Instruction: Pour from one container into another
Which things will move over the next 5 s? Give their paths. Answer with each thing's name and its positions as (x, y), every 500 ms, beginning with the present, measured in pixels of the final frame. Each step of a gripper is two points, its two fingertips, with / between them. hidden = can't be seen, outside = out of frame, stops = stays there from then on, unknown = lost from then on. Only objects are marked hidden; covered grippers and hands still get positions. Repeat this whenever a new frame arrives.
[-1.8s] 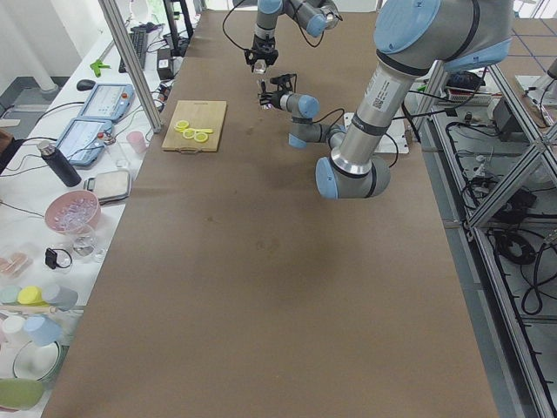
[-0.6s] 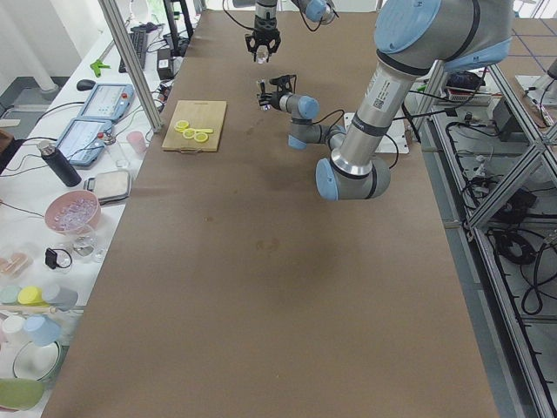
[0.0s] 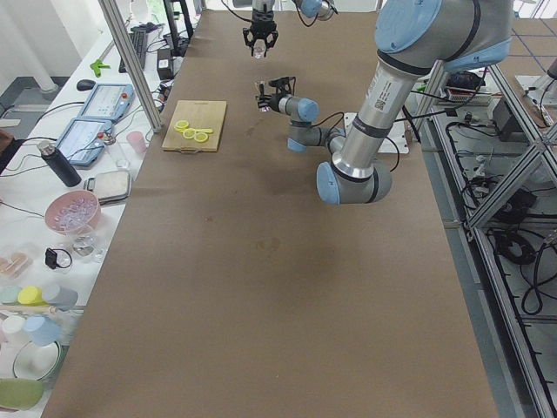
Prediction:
small clear glass cup: (259, 50) (254, 43) (251, 40) (252, 41) (256, 43) (260, 46) (263, 49) (263, 55) (264, 62) (265, 68) (264, 74)
steel jigger: (262, 97) (248, 100) (236, 108) (232, 119) (234, 129) (241, 141) (257, 156) (261, 167) (263, 178) (265, 188) (268, 191)
robot's left gripper: (257, 100)/(260, 99) (245, 101)/(249, 100) (230, 108)/(234, 107) (221, 120)/(224, 118) (217, 134)/(220, 131) (238, 144)/(240, 141) (253, 161)/(254, 157) (253, 172)/(254, 168) (253, 184)/(253, 180) (259, 192)/(258, 188) (261, 195)/(261, 191)
robot's right gripper: (262, 55)/(251, 54) (259, 51)/(249, 50) (257, 50)/(247, 49) (255, 52)/(246, 51) (258, 55)/(248, 53) (266, 55)/(257, 53) (267, 58)/(259, 56) (267, 61)/(259, 59) (269, 66)/(261, 65) (270, 76)/(262, 74) (267, 83)/(259, 82)

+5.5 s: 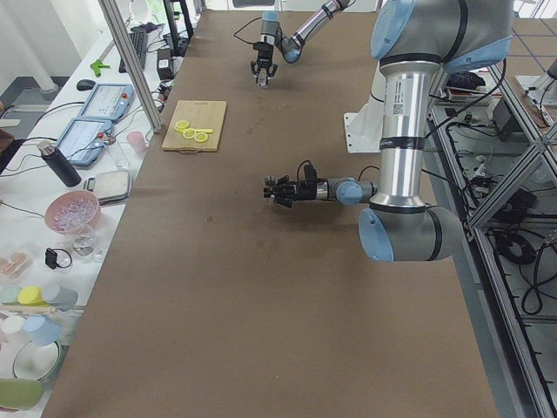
robot's left gripper: (264, 195)/(264, 191) (267, 197)/(266, 187) (270, 199)/(270, 182) (271, 198)/(271, 180) (273, 194)/(274, 176) (278, 178)/(278, 161) (280, 163)/(279, 150) (268, 147)/(273, 140) (240, 158)/(253, 156) (218, 192)/(233, 183) (216, 246)/(226, 225)
robot's right gripper: (267, 87)/(259, 85) (267, 87)/(259, 86) (270, 87)/(257, 85) (271, 86)/(256, 83) (270, 83)/(254, 81) (265, 72)/(249, 70) (256, 62)/(241, 58) (251, 56)/(240, 52) (250, 43)/(242, 36) (259, 29)/(255, 22) (273, 19)/(272, 12)

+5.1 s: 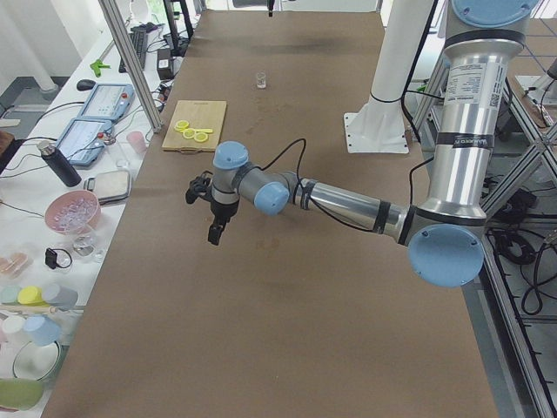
robot's left gripper: (217, 260)/(226, 237) (229, 301)/(230, 272) (231, 294)/(228, 263) (229, 290)/(226, 259) stops

